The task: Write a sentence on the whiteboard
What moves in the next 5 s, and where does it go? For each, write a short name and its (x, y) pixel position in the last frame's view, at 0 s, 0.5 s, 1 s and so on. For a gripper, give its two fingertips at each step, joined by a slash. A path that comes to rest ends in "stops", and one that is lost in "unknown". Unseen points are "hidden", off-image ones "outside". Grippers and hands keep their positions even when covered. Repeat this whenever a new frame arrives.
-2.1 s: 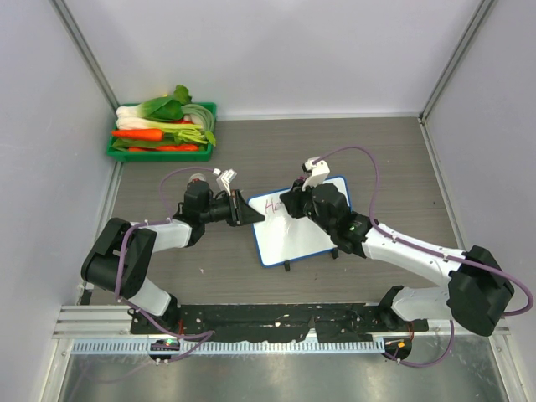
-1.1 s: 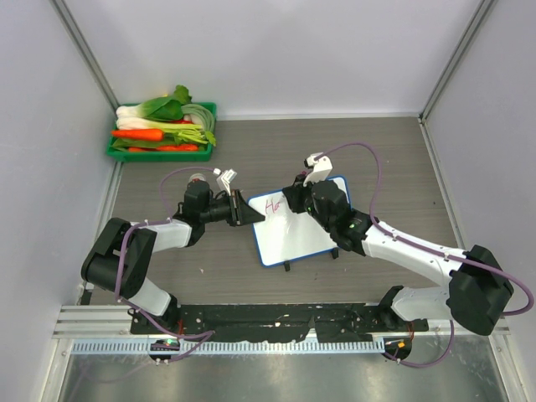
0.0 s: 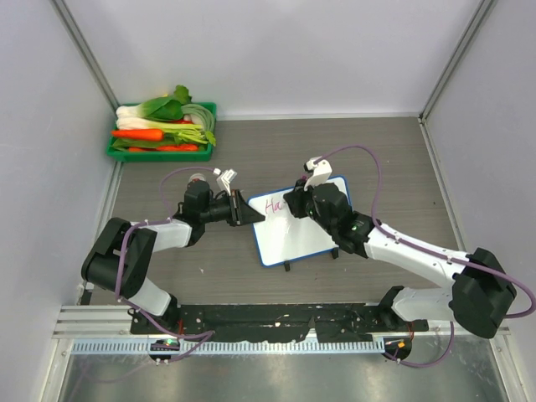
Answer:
white marker with magenta cap: (294, 190) (296, 188) (298, 187) (308, 186) (311, 190) (313, 193) (313, 192) (312, 191) (313, 192) (315, 195) (317, 198)
robot's left gripper: (262, 218)/(264, 218) (262, 218)/(264, 218) (257, 219)/(265, 220) (237, 214)/(254, 217) (265, 200)/(281, 210) (290, 210)/(295, 216) (293, 215)/(293, 216) (292, 217)/(292, 218) (293, 219)/(293, 219) (288, 211)/(297, 226) (243, 212)/(263, 216)
robot's right gripper: (287, 195)/(290, 194) (289, 193)/(292, 192) (289, 192)/(293, 191) (299, 188)/(302, 188) (293, 201)/(295, 201) (297, 200)/(299, 199) (299, 203)/(309, 199) (293, 206)/(298, 201) (293, 208)/(294, 207) (293, 210)/(293, 208) (304, 205)/(306, 204)

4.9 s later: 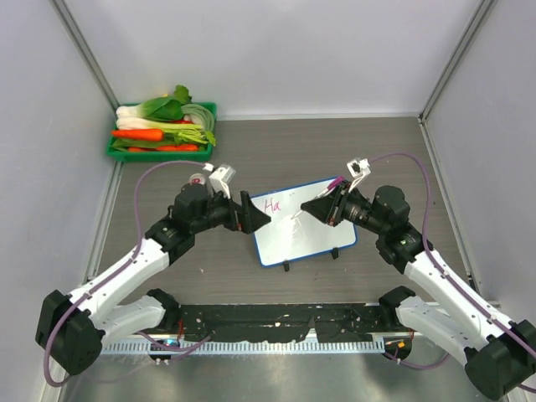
white marker with magenta cap: (317, 198) (319, 197) (317, 195) (312, 192) (306, 189) (301, 186) (301, 188) (302, 194) (302, 195) (301, 191) (300, 187)
robot's left gripper: (249, 211)/(269, 217) (245, 218)/(259, 215) (261, 216)/(264, 216) stops
robot's right gripper: (302, 205)/(305, 204) (306, 203)/(308, 202) (304, 202)/(307, 202) (297, 201)/(300, 200) (293, 193)/(297, 192) (290, 191)/(294, 190) (290, 192)/(294, 191) (291, 199)/(295, 198) (292, 205)/(296, 204) (289, 191)/(293, 190) (291, 193)/(295, 192)

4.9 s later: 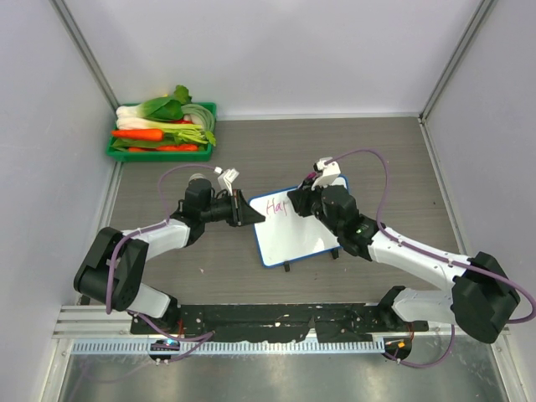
white marker with magenta cap: (300, 187) (303, 187) (302, 189) (305, 187) (307, 186) (308, 188) (309, 192) (309, 188) stops
robot's right gripper: (290, 193)/(294, 192) (293, 192)/(298, 191) (292, 195)/(296, 194) (292, 195)/(296, 194) (295, 190)/(299, 190) (297, 192)/(301, 191) (299, 199)/(303, 198) (299, 202)/(303, 201) (297, 190)/(301, 190) (297, 189)/(301, 189) (301, 191)/(305, 191)

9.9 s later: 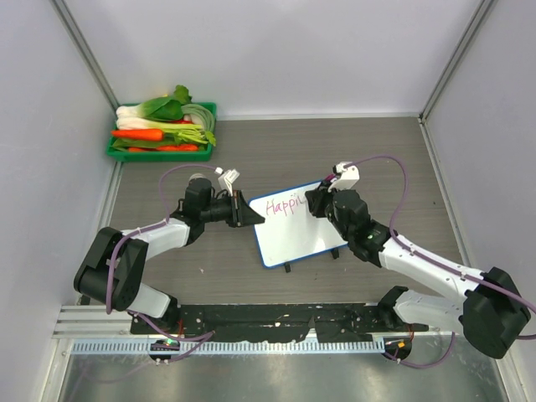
robot's right gripper: (308, 193)/(312, 192) (308, 193)/(312, 193) (307, 188)/(311, 188) (309, 186)/(313, 186) (311, 192)/(315, 192) (313, 190)/(318, 190) (311, 188)/(315, 188) (313, 187)/(317, 187) (317, 184)/(321, 184) (313, 184)/(317, 184) (313, 189)/(317, 189)

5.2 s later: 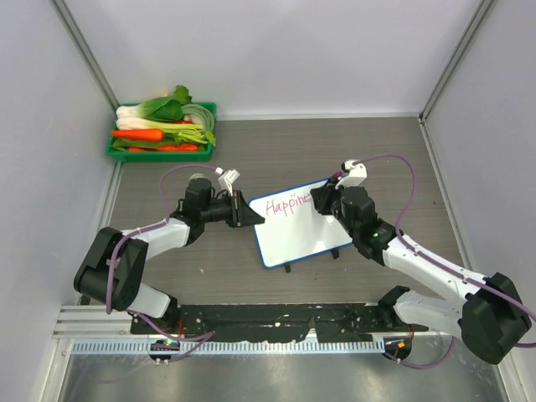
white marker with magenta cap: (324, 186) (326, 186) (329, 180) (331, 178) (330, 179) (332, 183) (331, 184) (335, 181) stops
robot's right gripper: (313, 191)/(317, 191) (316, 191)/(320, 191) (319, 184)/(323, 185) (322, 183)/(326, 183) (319, 184)/(323, 184) (321, 188)/(325, 188) (319, 191)/(323, 191) (324, 184)/(328, 185) (328, 180)/(332, 181) (325, 182)/(329, 183) (325, 185)/(329, 186)

